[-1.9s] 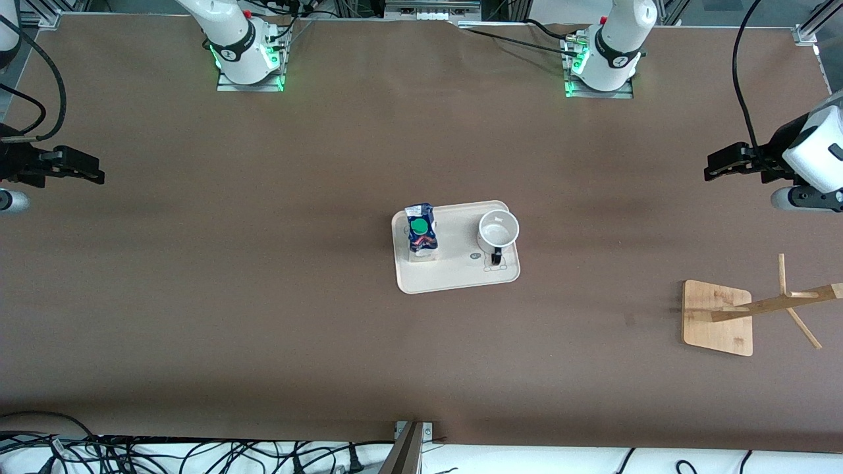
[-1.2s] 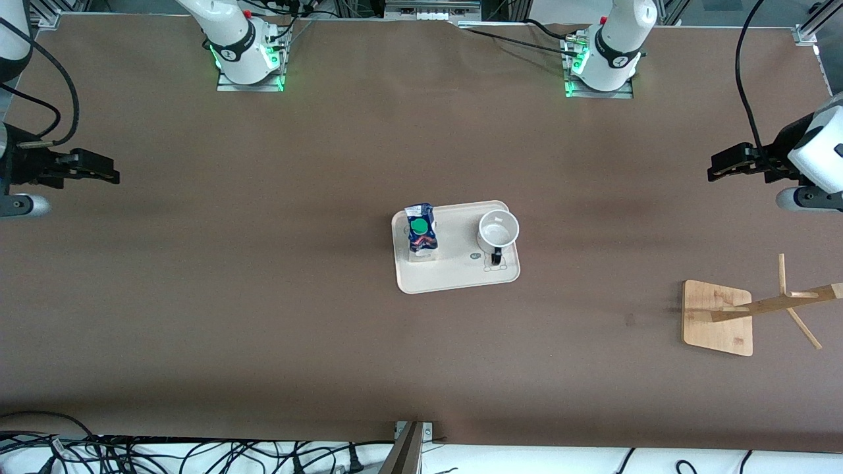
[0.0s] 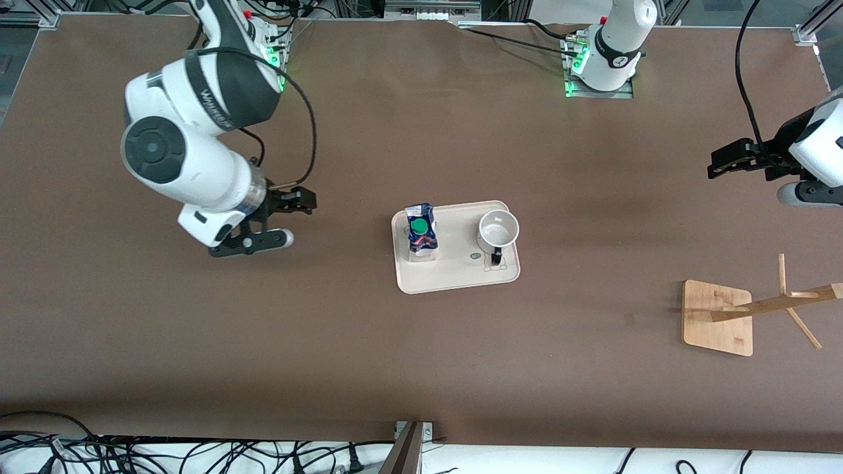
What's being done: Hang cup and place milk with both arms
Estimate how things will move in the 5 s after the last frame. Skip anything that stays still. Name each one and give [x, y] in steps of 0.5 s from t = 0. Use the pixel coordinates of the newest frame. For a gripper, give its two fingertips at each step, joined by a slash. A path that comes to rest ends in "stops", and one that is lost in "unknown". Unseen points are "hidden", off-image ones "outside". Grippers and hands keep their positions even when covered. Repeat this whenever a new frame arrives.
blue and white milk carton: [421, 230] [421, 230] [421, 230] [421, 230] [421, 230] [421, 230] [421, 230] [421, 230] [421, 230] [413, 230] [391, 228]
robot's left gripper: [711, 173]/[764, 176] [711, 173]/[764, 176] [711, 175]/[765, 177] [729, 183]/[782, 183] [724, 187]/[776, 188] [722, 187]/[775, 188] [722, 187]/[775, 188] [722, 187]/[775, 188] [722, 187]/[775, 188] [722, 187]/[774, 188] [706, 190]/[757, 192]
robot's right gripper: [264, 217]/[308, 210] [306, 214]/[349, 209] [345, 217]/[386, 212] [372, 220]/[413, 217] [387, 220]/[427, 220] [400, 220]/[440, 219] [399, 221]/[438, 221] [405, 228]/[443, 227] [412, 231]/[433, 231] [408, 228]/[421, 228] [390, 219]/[405, 219]

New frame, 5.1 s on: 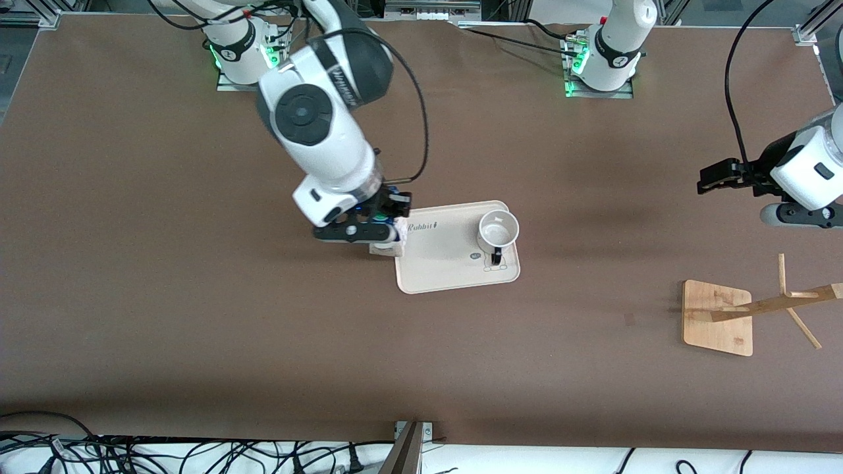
blue and white milk carton: [386, 228] [320, 215] [254, 203] [202, 198] [200, 210] [199, 213] [197, 216] [193, 218] stops
white smiley mug: [498, 232] [498, 232] [498, 232] [498, 232] [498, 232] [498, 232] [498, 232] [546, 249] [650, 246] [706, 248] [749, 251]
robot's left gripper: [701, 189]/[752, 191] [628, 185]/[675, 186] [526, 197]/[566, 194] [451, 204]/[486, 198] [455, 223]/[490, 217] [457, 231]/[478, 227] [476, 241]/[478, 240] [527, 251]/[530, 250] [641, 243]/[644, 242] [714, 240]/[717, 239] [741, 243]/[745, 243]
robot's right gripper: [376, 219]/[392, 219] [257, 203]/[274, 202] [191, 188]/[208, 187] [179, 196]/[195, 194] [180, 207]/[195, 204] [181, 214]/[196, 212] [180, 214]/[194, 211] [173, 214]/[189, 211] [154, 215]/[191, 208] [131, 219]/[171, 211] [45, 201]/[96, 192]

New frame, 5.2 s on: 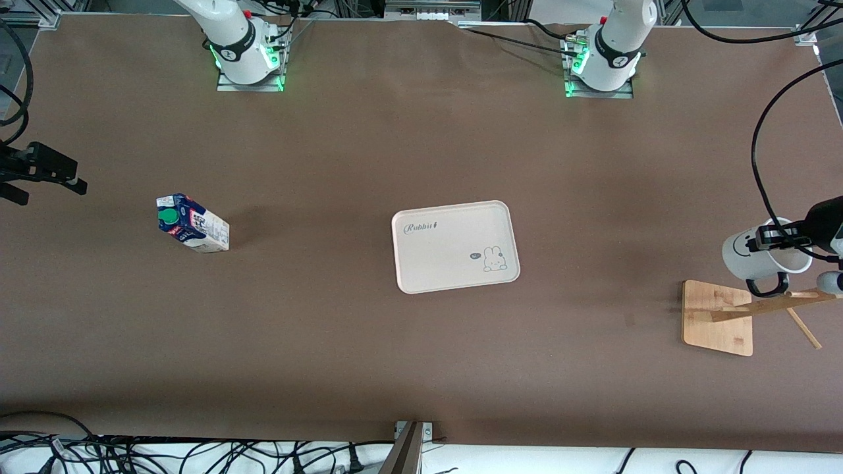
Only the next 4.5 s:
white smiley mug: [765, 253] [777, 263] [788, 265] [793, 273] [771, 301] [768, 292] [769, 303] stops
robot's left gripper: [751, 247]/[754, 247] [762, 256]/[766, 257] [777, 256]/[780, 256] [787, 254]/[793, 256] [772, 251]/[805, 260] [756, 228]/[805, 243] [699, 197]/[750, 207] [685, 177]/[734, 180] [683, 169]/[733, 168] [691, 166]/[742, 163]
robot's right gripper: [28, 199]/[82, 190] [7, 180]/[68, 173] [17, 170]/[77, 164] [20, 170]/[78, 163] [13, 168]/[72, 162] [18, 167]/[75, 165] [19, 167]/[77, 165] stops

